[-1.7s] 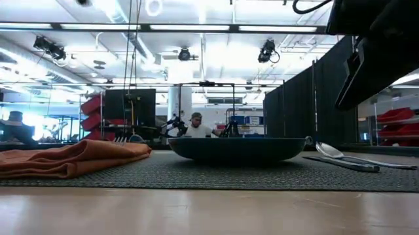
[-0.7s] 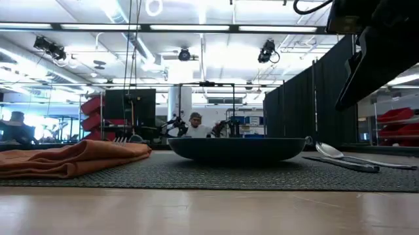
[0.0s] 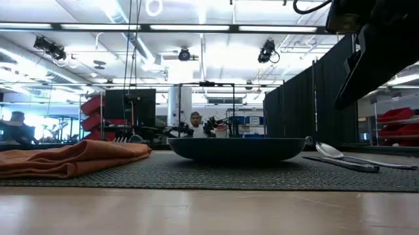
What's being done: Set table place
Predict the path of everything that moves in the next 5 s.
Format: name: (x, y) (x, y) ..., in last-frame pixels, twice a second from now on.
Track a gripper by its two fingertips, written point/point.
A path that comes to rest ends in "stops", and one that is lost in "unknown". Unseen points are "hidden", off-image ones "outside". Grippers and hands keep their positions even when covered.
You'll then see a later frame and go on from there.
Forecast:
red translucent cup: hidden hidden (69, 43) (171, 74) (171, 106) (167, 112) (164, 118) stops
left gripper: outside outside outside (169, 66)/(168, 63) (171, 96)/(169, 94) (167, 101)/(165, 100) (164, 106)/(162, 105) (163, 102)/(160, 101) (160, 94)/(157, 92) (154, 69)/(150, 68) (147, 44)/(144, 44)
right gripper: (339, 109)/(335, 107) (350, 108)/(340, 109) (358, 107)/(345, 110) (358, 107)/(348, 108) (354, 107)/(348, 104) (352, 106)/(347, 103) (351, 105)/(346, 102) (351, 105)/(345, 103) (345, 103)/(340, 101) (318, 92)/(314, 90) (292, 81)/(288, 78)

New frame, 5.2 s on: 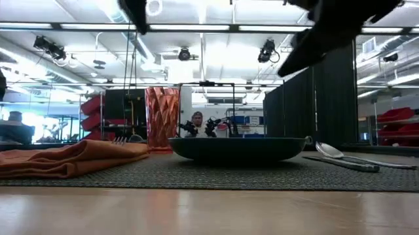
red translucent cup: (163, 120) (165, 120) (167, 120) (168, 119) (184, 108) (220, 104) (286, 108) (302, 113) (304, 118) (306, 122) (306, 122)
left gripper: (144, 35)/(141, 35) (135, 47)/(132, 47) (125, 60)/(123, 60) (116, 72)/(113, 73) (117, 72)/(114, 73) (117, 72)/(115, 73) (117, 72)/(115, 73) (118, 72)/(116, 73) (119, 72)/(117, 72) (123, 66)/(114, 65) (136, 46)/(101, 41)
right gripper: (281, 76)/(278, 74) (246, 84)/(243, 82) (210, 92)/(208, 90) (175, 100)/(174, 98) (191, 91)/(190, 89) (226, 87)/(225, 84) (289, 89)/(288, 86) (303, 91)/(301, 89) (304, 94)/(302, 92) (303, 87)/(304, 85) (288, 49)/(307, 48)

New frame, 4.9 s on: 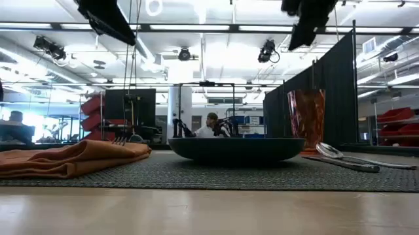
left gripper: (135, 45)/(100, 35) (139, 49)/(107, 66) (128, 45)/(100, 73) (122, 42)/(96, 74) (119, 36)/(93, 69) (112, 44)/(89, 78) (107, 48)/(86, 83) (106, 43)/(86, 80) stops
right gripper: (290, 50)/(308, 46) (281, 44)/(305, 57) (292, 50)/(319, 73) (309, 49)/(332, 81) (316, 59)/(337, 89) (316, 58)/(335, 88) (315, 57)/(334, 88) (314, 60)/(334, 89) (314, 63)/(334, 90) (313, 65)/(334, 92) (313, 67)/(334, 93)

